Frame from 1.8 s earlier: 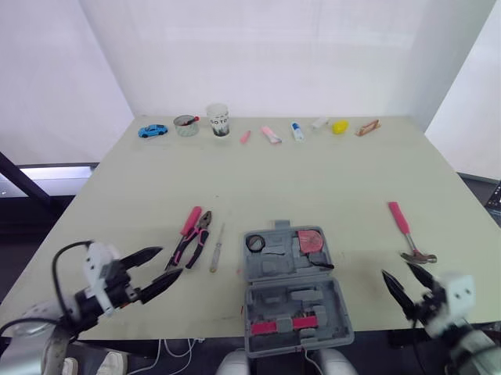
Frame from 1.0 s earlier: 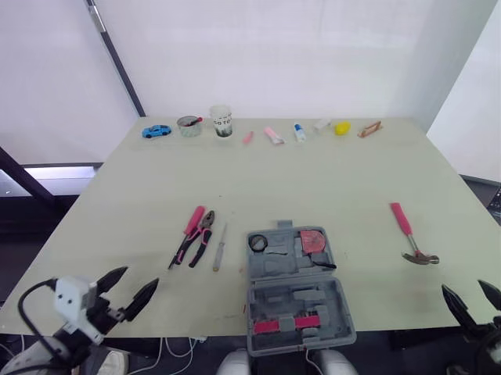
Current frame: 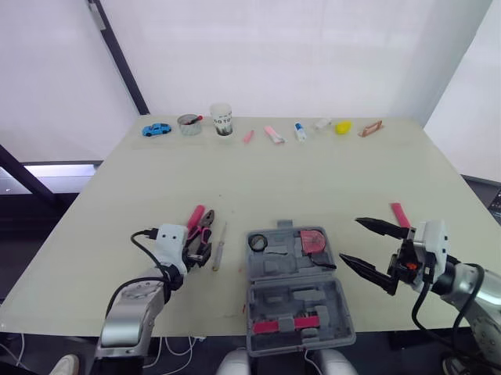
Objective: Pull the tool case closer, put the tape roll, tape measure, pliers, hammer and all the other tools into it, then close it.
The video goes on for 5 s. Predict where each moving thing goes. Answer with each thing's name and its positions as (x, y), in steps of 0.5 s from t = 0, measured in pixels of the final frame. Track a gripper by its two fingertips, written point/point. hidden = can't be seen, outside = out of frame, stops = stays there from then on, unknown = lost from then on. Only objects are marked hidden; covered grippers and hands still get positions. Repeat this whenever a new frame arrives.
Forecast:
pink and black pliers: (195, 238) (195, 238) (195, 238) (197, 238) (200, 237) (200, 237) (200, 237) (200, 236) (200, 236) (208, 230) (251, 212)
left gripper: (193, 230)/(210, 235) (196, 227)/(214, 234) (197, 228)/(216, 235) (197, 227)/(219, 237) (197, 227)/(220, 237) (197, 227)/(220, 237) (198, 228)/(220, 237) (199, 229)/(218, 236) (200, 229)/(214, 234) (211, 224)/(224, 230) (259, 205)/(267, 217)
right gripper: (355, 220)/(339, 254) (353, 220)/(337, 252) (354, 222)/(338, 255) (354, 221)/(337, 254) (352, 222)/(335, 255) (349, 222)/(332, 255) (345, 227)/(332, 265) (342, 233)/(332, 274) (343, 230)/(331, 270) (343, 225)/(328, 261) (335, 211)/(320, 244)

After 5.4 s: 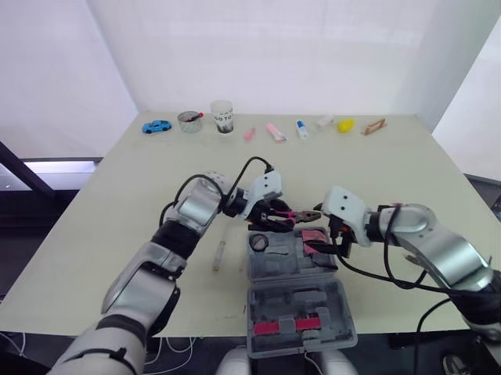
pink and black pliers: (285, 216) (293, 222) (295, 226) (296, 230) (298, 233) (302, 232) (311, 229) (317, 232) (309, 241) (295, 250) (284, 258)
left gripper: (289, 208)/(294, 227) (300, 214)/(299, 235) (302, 218)/(300, 239) (303, 221)/(300, 243) (303, 223)/(300, 246) (303, 212)/(299, 241) (271, 203)/(266, 236) (233, 208)/(229, 242) (219, 213)/(214, 248) (215, 214)/(209, 251) (211, 214)/(204, 252)
right gripper: (313, 208)/(304, 243) (308, 219)/(302, 250) (307, 225)/(303, 249) (308, 228)/(304, 246) (309, 232)/(306, 244) (314, 231)/(312, 241) (325, 227)/(323, 235) (331, 229)/(331, 237) (324, 236)/(324, 244) (311, 244)/(311, 253) (299, 252)/(300, 260)

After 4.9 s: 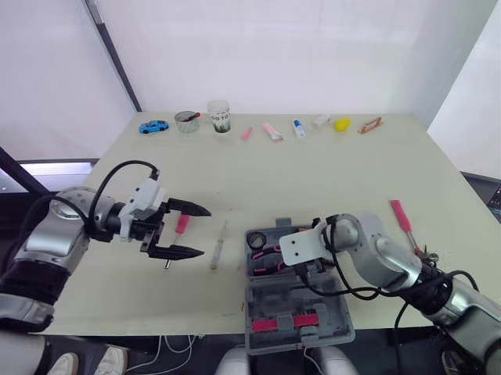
left gripper: (211, 215)/(204, 253) (211, 212)/(204, 249) (214, 213)/(207, 251) (218, 212)/(211, 250) (221, 213)/(214, 250) (223, 215)/(216, 251) (224, 214)/(220, 250) (224, 212)/(227, 243) (209, 218)/(219, 243) (130, 260)/(154, 272) (97, 279)/(128, 286)
right gripper: (300, 251)/(301, 259) (297, 257)/(298, 265) (297, 258)/(298, 266) (290, 253)/(289, 259) (287, 253)/(286, 257) (287, 256)/(286, 259) (295, 246)/(294, 249) (315, 220)/(314, 223) (351, 212)/(346, 215) (453, 278)/(426, 282) outside

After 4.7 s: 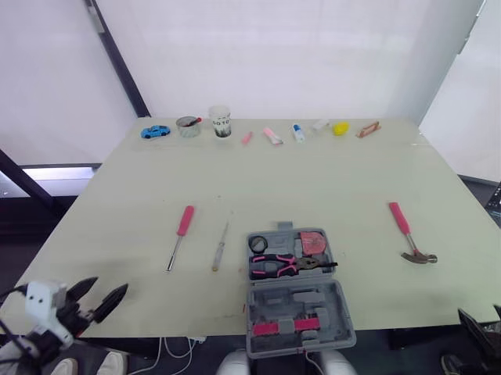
left gripper: (98, 277)/(128, 284) (96, 281)/(128, 288) (162, 252)/(189, 266) (209, 265)/(223, 288) (228, 283)/(229, 286) (236, 285)/(237, 288) (240, 285)/(240, 288) (248, 285)/(248, 287) (256, 282)/(256, 286) (257, 280)/(257, 283) (258, 277)/(258, 280)
right gripper: (494, 305)/(458, 309) outside (445, 280)/(416, 297) (385, 264)/(368, 284) (354, 275)/(353, 278) (339, 278)/(338, 280) (337, 276)/(337, 278) (336, 276)/(335, 278) (333, 276)/(332, 278) stops

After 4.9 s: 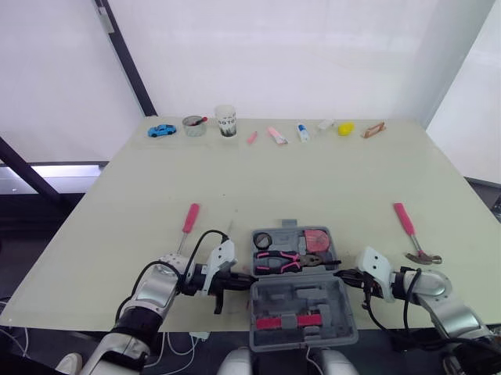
pink and black pliers: (287, 262) (284, 255) (282, 248) (281, 243) (282, 242) (282, 240) stops
grey tool case: (298, 286) (296, 278) (293, 271) (291, 265) (291, 264) (291, 262) stops
black tape roll: (262, 241) (261, 235) (259, 229) (259, 224) (260, 222) stops
pink tape measure: (317, 241) (315, 235) (312, 229) (310, 225) (312, 225) stops
left gripper: (258, 278)/(258, 281) (256, 271)/(256, 273) (254, 263)/(254, 266) (253, 257)/(253, 259) (254, 255)/(254, 257) (254, 253)/(254, 255) stops
right gripper: (333, 273)/(333, 276) (330, 266)/(329, 269) (326, 259)/(326, 262) (323, 254)/(323, 256) (324, 255)/(324, 257) (323, 254)/(323, 256) stops

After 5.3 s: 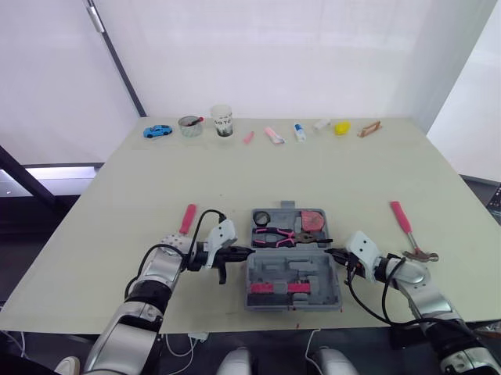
left gripper: (256, 250)/(256, 252) (257, 250)/(257, 252) (256, 250)/(256, 252) (256, 250)/(256, 252) (256, 250)/(256, 252) (256, 250)/(256, 252) (251, 252)/(251, 254) (228, 238)/(229, 240) (151, 257)/(172, 267) (114, 289)/(144, 298) (159, 258)/(189, 264)
right gripper: (324, 250)/(324, 252) (326, 253)/(326, 255) (325, 249)/(325, 252) (325, 250)/(325, 252) (325, 252)/(325, 254) (333, 252)/(333, 254) (346, 252)/(346, 255) (371, 246)/(371, 248) (441, 270)/(420, 277) (475, 295)/(443, 303) (435, 250)/(408, 267)

